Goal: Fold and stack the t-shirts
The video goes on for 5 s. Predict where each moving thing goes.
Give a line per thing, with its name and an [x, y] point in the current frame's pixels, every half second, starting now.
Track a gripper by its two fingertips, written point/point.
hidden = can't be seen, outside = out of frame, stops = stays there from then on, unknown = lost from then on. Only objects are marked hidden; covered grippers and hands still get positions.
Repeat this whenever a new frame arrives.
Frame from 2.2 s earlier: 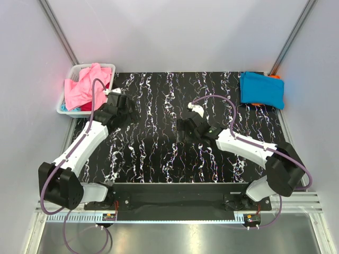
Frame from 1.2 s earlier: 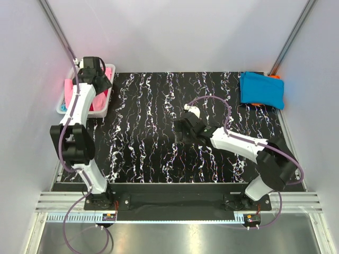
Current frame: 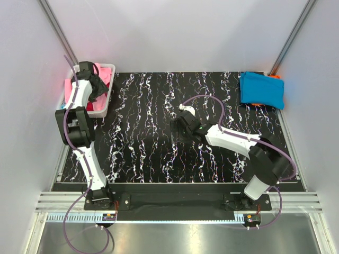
pink t-shirt: [87, 87] [87, 87] [87, 87] [87, 87] [87, 87] [96, 81] [167, 107] [216, 145] [229, 161] stops
robot's left gripper: [96, 100]/[105, 93] [90, 101]/[100, 93] [89, 99]/[98, 92] [93, 101]/[99, 96] [97, 101]/[97, 101] [107, 66]/[107, 66] [192, 87]/[192, 87] [138, 71]/[162, 79] [157, 114]/[175, 116] [163, 155]/[176, 153] [171, 155]/[180, 154]
robot's right gripper: [173, 139]/[188, 138] [172, 141]/[187, 139] [172, 141]/[187, 139] [173, 140]/[188, 138] [173, 140]/[189, 138] [182, 130]/[199, 131] [209, 126]/[226, 132] [211, 128]/[229, 134] [224, 129]/[240, 137] [226, 132]/[242, 141] [226, 133]/[242, 142]

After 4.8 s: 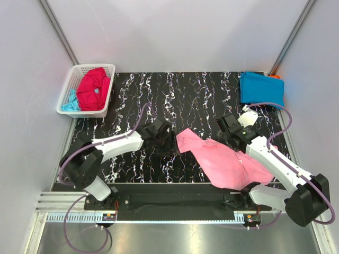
pink t-shirt: [229, 161] [229, 161] [228, 161] [208, 152] [184, 144] [182, 145] [182, 148] [181, 149] [181, 151] stops
robot's left gripper: [170, 155]/[180, 153] [171, 152]/[178, 151] [173, 148]/[173, 148] [145, 111]/[145, 111] [117, 106]/[117, 106] [129, 129]/[129, 129] [108, 153]/[108, 153] [103, 155]/[103, 155] [107, 155]/[107, 155] stops
robot's right gripper: [226, 133]/[242, 142] [226, 133]/[242, 142] [226, 133]/[242, 142] [225, 134]/[241, 142] [215, 135]/[232, 142] [198, 123]/[214, 126] [184, 118]/[197, 118] [181, 124]/[190, 125] [194, 135]/[206, 135] [199, 136]/[203, 136] [199, 137]/[211, 137]

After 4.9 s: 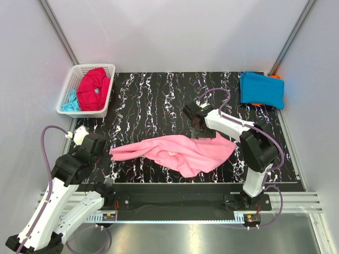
pink t-shirt: [181, 152] [181, 152] [181, 152] [181, 152] [181, 151] [172, 131] [167, 117] [174, 133] stops
robot's left gripper: [108, 155]/[108, 155] [108, 155]/[108, 155] [108, 155]/[108, 155] [109, 155]/[109, 155] [109, 154]/[109, 154] [103, 105]/[103, 105] [88, 111]/[88, 111] [111, 135]/[111, 135] [113, 142]/[113, 142] stops
robot's right gripper: [199, 138]/[211, 138] [202, 135]/[208, 136] [204, 134]/[204, 134] [198, 134]/[209, 135] [205, 135]/[205, 135] [212, 88]/[212, 88] [226, 113]/[241, 117] [211, 118]/[225, 121] [204, 125]/[208, 126] [203, 130]/[207, 131] [205, 133]/[205, 133]

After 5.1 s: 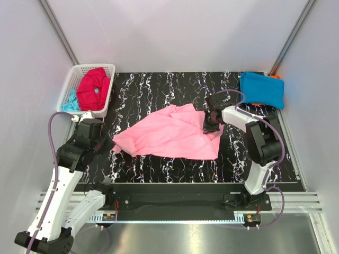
pink t-shirt: [174, 134] [166, 133] [151, 135] [161, 145] [171, 140] [169, 137] [159, 144] [180, 136] [188, 123] [191, 113] [191, 113]
robot's left gripper: [113, 142]/[113, 142] [98, 129]/[98, 129] [74, 117]/[74, 117] [49, 98]/[49, 98] [105, 63]/[105, 63] [66, 102]/[66, 102] [63, 81]/[63, 81] [139, 83]/[139, 83] [134, 74]/[149, 73] [132, 79]/[148, 77] [145, 101]/[160, 98]
robot's right gripper: [205, 133]/[205, 133] [221, 115]/[221, 115] [258, 108]/[258, 108] [270, 109]/[270, 109] [261, 100]/[261, 100] [277, 109]/[277, 109] [275, 105]/[275, 105] [238, 100]/[238, 100] [226, 83]/[238, 85] [231, 76]/[246, 79] [220, 103]/[233, 108]

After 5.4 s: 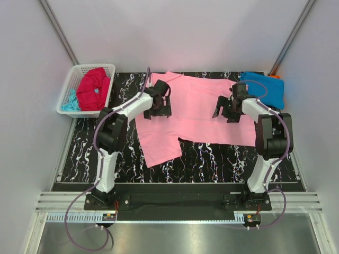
pink t-shirt: [191, 113] [185, 121] [179, 129] [178, 134] [177, 138] stops
robot's left gripper: [151, 119]/[166, 117] [144, 126]/[160, 123] [127, 145]/[144, 143] [122, 144]/[140, 141] [126, 131]/[142, 125] [142, 104]/[148, 101] [128, 105]/[135, 102] [130, 100]/[137, 96] [134, 102]/[140, 99] [136, 104]/[141, 102] [139, 105]/[139, 105]
robot's right gripper: [213, 117]/[226, 121] [211, 120]/[224, 123] [200, 136]/[213, 138] [201, 151]/[215, 153] [213, 124]/[227, 128] [213, 114]/[225, 118] [210, 113]/[221, 117] [210, 113]/[221, 117] [210, 113]/[222, 117] [211, 113]/[222, 117] [212, 111]/[224, 115]

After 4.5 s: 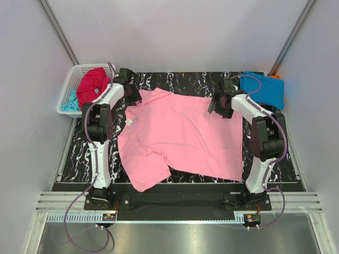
robot's left gripper: [136, 104]/[141, 102] [139, 105]/[139, 105] [136, 94]/[136, 94] [136, 93]/[136, 93] [136, 93]/[136, 93] [135, 94]/[135, 94] [135, 94]/[135, 94] [134, 94]/[134, 94] [134, 95]/[134, 95] [131, 92]/[131, 92] [128, 87]/[128, 87]
robot's right gripper: [211, 113]/[223, 117] [213, 110]/[224, 114] [225, 100]/[237, 106] [236, 94]/[247, 100] [236, 100]/[246, 105] [235, 102]/[244, 107] [236, 97]/[241, 100] [234, 97]/[241, 101] [238, 102]/[238, 102] [239, 103]/[239, 103] [247, 94]/[247, 94]

